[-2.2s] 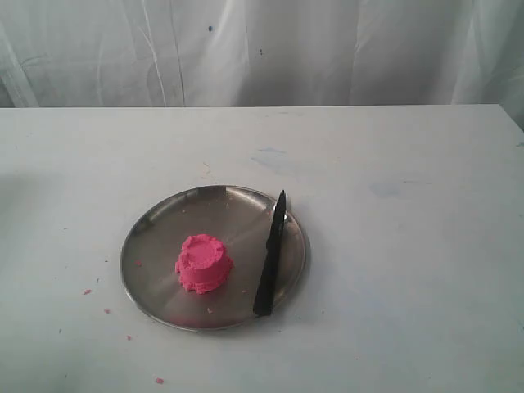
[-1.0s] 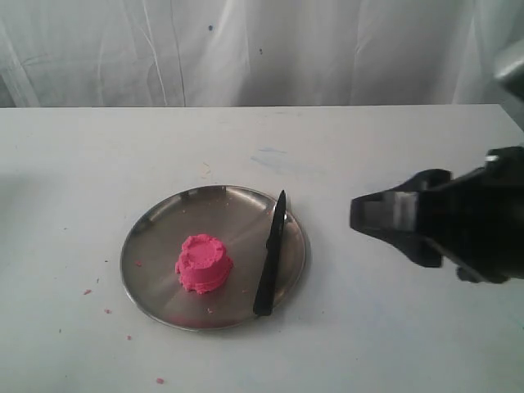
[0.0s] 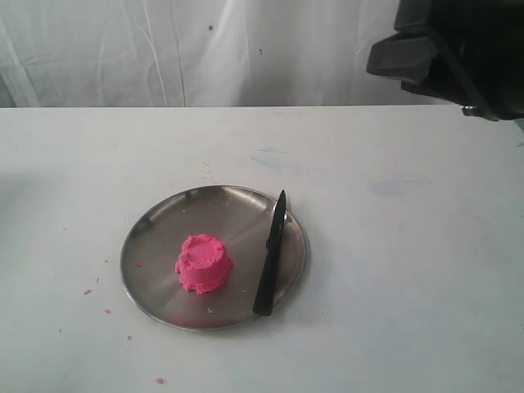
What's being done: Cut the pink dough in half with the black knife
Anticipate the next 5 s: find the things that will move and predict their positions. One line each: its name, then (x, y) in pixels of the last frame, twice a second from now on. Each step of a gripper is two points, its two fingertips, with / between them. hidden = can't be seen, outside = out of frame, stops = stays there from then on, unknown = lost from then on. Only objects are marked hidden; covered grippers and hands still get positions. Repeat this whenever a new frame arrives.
black knife: (271, 255) (271, 255) (271, 255) (271, 255) (271, 255) (271, 255) (269, 255) (267, 254) (257, 246) stops
robot's right gripper: (370, 63)/(402, 80) (330, 233)/(355, 239) (271, 262)/(294, 265) (249, 260)/(277, 270) (252, 259)/(280, 267) (254, 272)/(284, 278) (240, 274)/(270, 281) (238, 269)/(268, 279) (245, 264)/(269, 273) (242, 256)/(265, 264) (241, 211)/(265, 218)

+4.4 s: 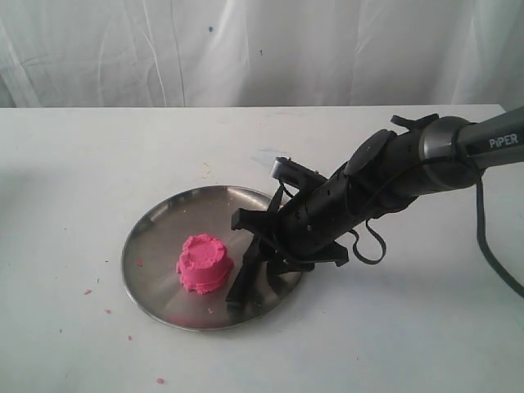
black knife: (257, 246) (257, 246) (257, 246) (257, 246) (257, 246) (257, 246) (260, 247) (273, 209) (249, 198) (199, 226) (175, 258)
robot's left gripper: outside outside outside outside outside outside outside outside outside outside (54, 267)/(63, 315)
robot's right gripper: (243, 263)/(266, 272) (241, 218)/(265, 225) (255, 217)/(280, 223) (255, 248)/(283, 245) (231, 247)/(264, 248) (241, 250)/(273, 250) (234, 264)/(265, 262) (276, 237)/(292, 232) (279, 193)/(286, 175) (283, 233)/(278, 205) (264, 235)/(255, 207)

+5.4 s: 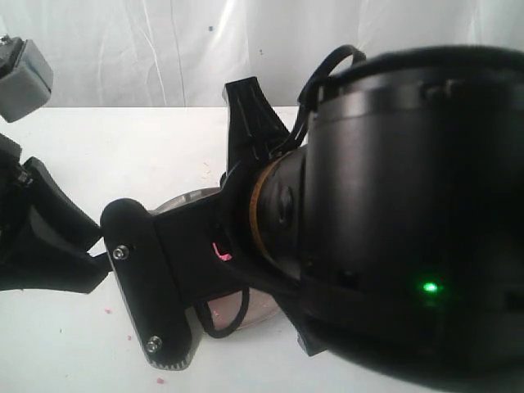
black knife: (174, 248) (174, 245) (174, 243) (174, 244) (174, 240) (174, 231) (173, 234) (168, 242) (164, 249) (167, 260) (170, 256)
robot's left gripper: (92, 241)/(104, 280) (125, 224)/(139, 253) (141, 242)/(144, 247) (146, 230)/(155, 248) (146, 228)/(155, 247) (146, 229)/(155, 247) (148, 242)/(150, 247) (145, 251)/(147, 255) (116, 252)/(116, 255) (109, 260)/(110, 264) (112, 260)/(112, 264)
robot's right gripper: (258, 229)/(250, 201) (258, 224)/(250, 196) (260, 220)/(251, 192) (259, 221)/(251, 193) (252, 215)/(245, 187) (256, 215)/(250, 186) (258, 217)/(251, 188) (257, 233)/(252, 203) (249, 250)/(251, 203) (276, 228)/(289, 187) (257, 265)/(265, 228)

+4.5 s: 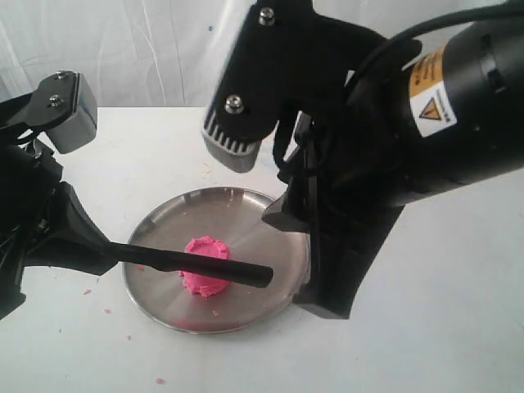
black knife: (167, 260) (170, 256) (173, 253) (175, 251) (175, 251) (188, 250) (207, 245) (230, 237) (249, 232) (249, 233) (247, 238)
robot's left gripper: (109, 260)/(110, 264) (112, 260)/(112, 264) (116, 253)/(116, 257) (120, 251)/(121, 255) (120, 251)/(121, 255) (120, 251)/(121, 255) (124, 208)/(135, 251) (108, 166)/(110, 169) (170, 176)/(172, 177) (179, 197)/(181, 198) (185, 212)/(187, 214)
robot's right gripper: (276, 228)/(289, 187) (257, 265)/(265, 228) (258, 290)/(264, 252) (252, 286)/(258, 250) (251, 281)/(256, 253) (253, 282)/(256, 257) (314, 280)/(316, 260) (335, 284)/(337, 265) (332, 277)/(335, 258) (332, 277)/(335, 258) (331, 273)/(333, 255)

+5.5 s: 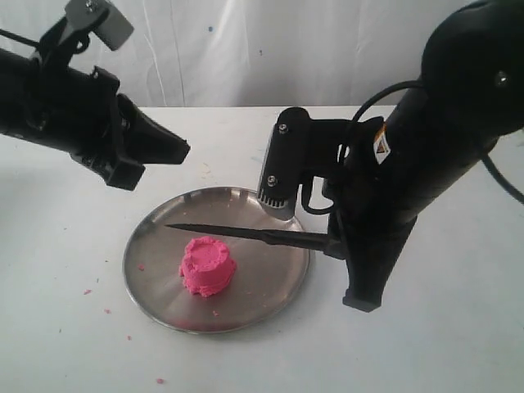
black knife: (264, 236) (259, 240) (247, 242) (242, 248) (238, 253) (235, 256) stops
robot's left gripper: (183, 154)/(185, 155) (169, 184)/(171, 186) (162, 188)/(165, 190) (163, 195)/(171, 199) (161, 204)/(170, 208) (160, 222)/(168, 226) (170, 226)/(172, 228) (175, 231)/(177, 232) (155, 231)/(157, 232) (165, 229)/(167, 230) (167, 238)/(169, 239)
robot's right gripper: (332, 257)/(335, 239) (300, 245)/(303, 230) (281, 249)/(285, 236) (276, 259)/(280, 245) (274, 274)/(278, 260) stops

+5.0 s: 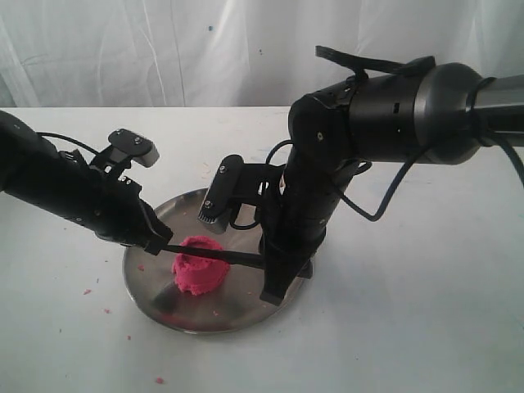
black knife: (234, 257) (234, 257) (235, 264) (235, 272) (234, 275) (238, 272) (242, 268) (246, 264) (247, 254) (231, 255) (237, 251)
robot's left gripper: (167, 238)/(169, 239) (166, 250)/(168, 251) (168, 253)/(170, 253) (168, 260)/(170, 261) (168, 260)/(170, 261) (160, 245)/(162, 246) (160, 246)/(162, 247) (160, 241)/(162, 242) (158, 218)/(160, 219) (158, 213)/(160, 214) (159, 213)/(161, 214)
robot's right gripper: (273, 273)/(277, 260) (273, 273)/(277, 260) (274, 284)/(278, 271) (273, 291)/(277, 278) (274, 298)/(278, 286) (273, 300)/(278, 287) (286, 282)/(291, 270) (281, 284)/(286, 272) (275, 261)/(282, 250) (247, 262)/(257, 253) (256, 267)/(267, 260)

